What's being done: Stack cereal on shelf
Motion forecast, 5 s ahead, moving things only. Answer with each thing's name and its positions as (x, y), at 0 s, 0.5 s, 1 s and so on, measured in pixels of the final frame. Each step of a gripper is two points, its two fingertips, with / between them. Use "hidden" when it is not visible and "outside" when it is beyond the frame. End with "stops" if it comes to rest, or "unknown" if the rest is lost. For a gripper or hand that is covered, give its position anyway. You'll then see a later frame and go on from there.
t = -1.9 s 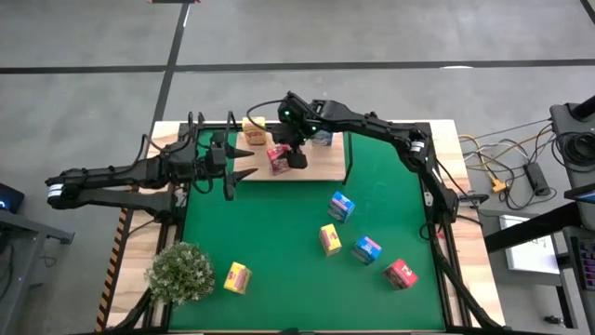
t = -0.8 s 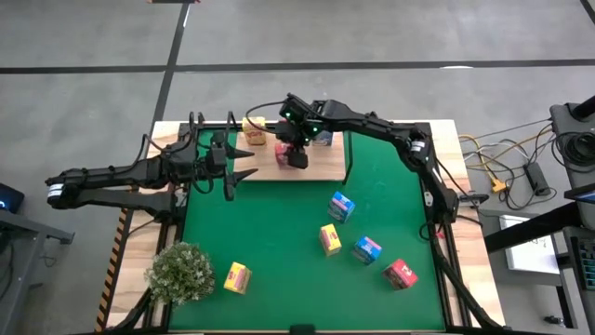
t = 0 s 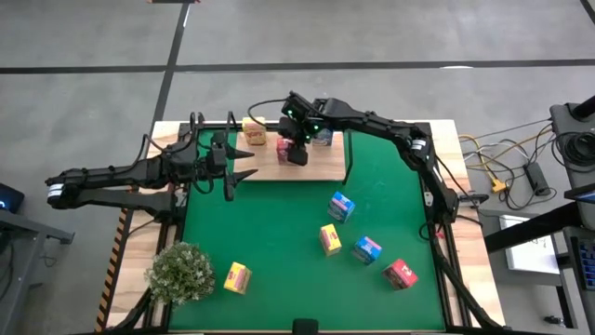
robot's left gripper: (254, 155)/(257, 168) (255, 155)/(257, 168) (255, 155)/(257, 169) (254, 155)/(257, 168) (254, 155)/(257, 168) (254, 155)/(257, 168) (259, 161)/(262, 174) (268, 170)/(271, 182) (271, 171)/(274, 182) (273, 170)/(276, 181) (271, 163)/(276, 174)
robot's right gripper: (286, 151)/(287, 141) (285, 150)/(287, 138) (273, 143)/(274, 135) (273, 143)/(274, 142) (276, 145)/(276, 143) (282, 154)/(282, 153) (311, 197)/(311, 196) (310, 192)/(310, 190) (290, 166)/(290, 164) (295, 153)/(295, 151) (297, 156)/(298, 155)

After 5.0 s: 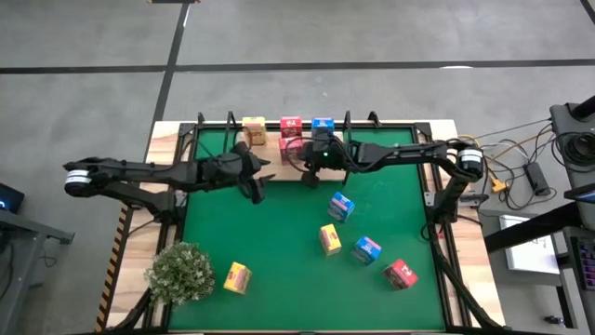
robot's left gripper: (271, 163)/(276, 174) (276, 154)/(276, 155) (280, 150)/(280, 150) (282, 147)/(282, 147) (280, 148)/(280, 148) (277, 168)/(277, 168) (280, 197)/(280, 197) stops
robot's right gripper: (297, 156)/(298, 155) (302, 154)/(303, 153) (303, 155)/(304, 154) (306, 154)/(306, 153) (307, 148)/(308, 146) (298, 161)/(298, 160) (333, 189)/(334, 188) (344, 198)/(350, 192) (338, 208)/(349, 195) (338, 206)/(348, 193) (336, 208)/(344, 195)

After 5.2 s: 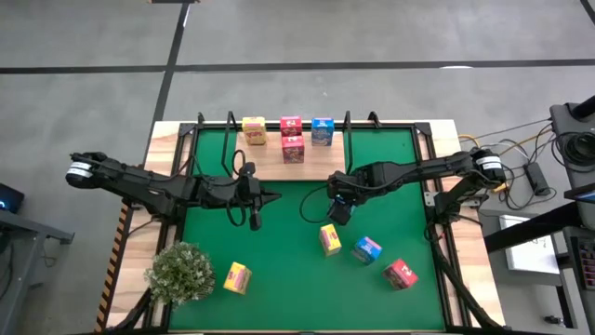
blue cereal box: (341, 207) (341, 207) (341, 207) (334, 185) (327, 163) (324, 148) stops
robot's right gripper: (336, 207)/(344, 195) (335, 205)/(341, 197) (336, 204)/(340, 198) (332, 193)/(335, 186) (324, 166)/(324, 157) (321, 153)/(320, 145) stops

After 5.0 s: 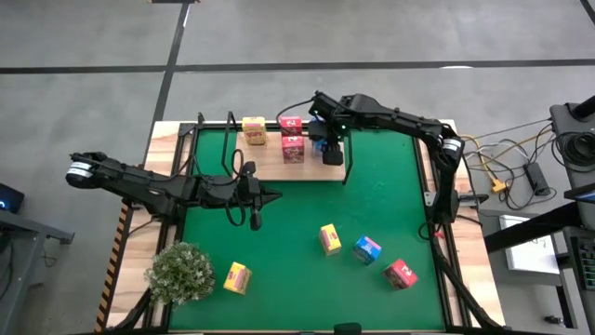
robot's left gripper: (283, 194)/(283, 194) (283, 194)/(283, 194) (284, 193)/(284, 193) (286, 196)/(286, 196) (283, 212)/(283, 212) (282, 231)/(282, 231) (264, 263)/(264, 263) (240, 270)/(248, 277) (232, 268)/(243, 276) stops
robot's right gripper: (321, 150)/(321, 141) (319, 152)/(319, 141) (317, 147)/(318, 135) (311, 166)/(311, 155) (327, 215)/(325, 206) (329, 228)/(327, 223) (318, 223)/(316, 220) stops

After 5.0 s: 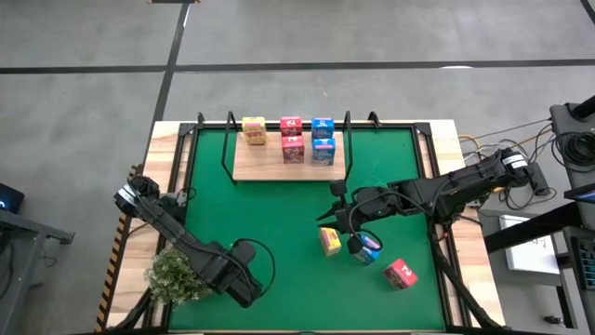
robot's left gripper: (234, 269)/(241, 276) (259, 250)/(259, 261) (264, 191)/(261, 201) (260, 148)/(257, 157) (257, 135)/(256, 144) (259, 139)/(257, 147) (259, 138)/(257, 146) (258, 140)/(257, 148) (258, 138)/(257, 147) stops

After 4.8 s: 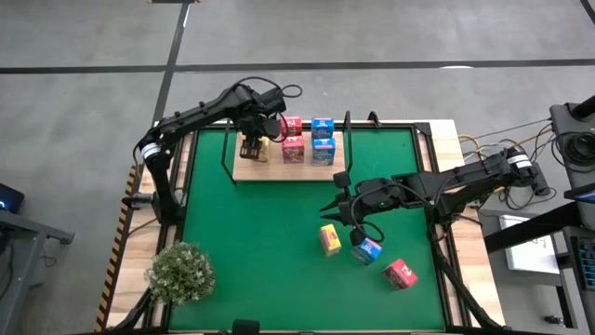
robot's left gripper: (258, 135)/(256, 146) (262, 142)/(261, 153) (270, 162)/(269, 170) (261, 164)/(262, 170) (239, 161)/(240, 167) stops
robot's right gripper: (320, 216)/(319, 213) (320, 215)/(319, 211) (317, 195)/(317, 191) (299, 158)/(299, 158) (275, 138)/(275, 138) (270, 142)/(270, 142) (269, 143)/(269, 143) (264, 141)/(264, 141) (263, 140)/(263, 140) (260, 137)/(260, 137) (249, 135)/(249, 135)

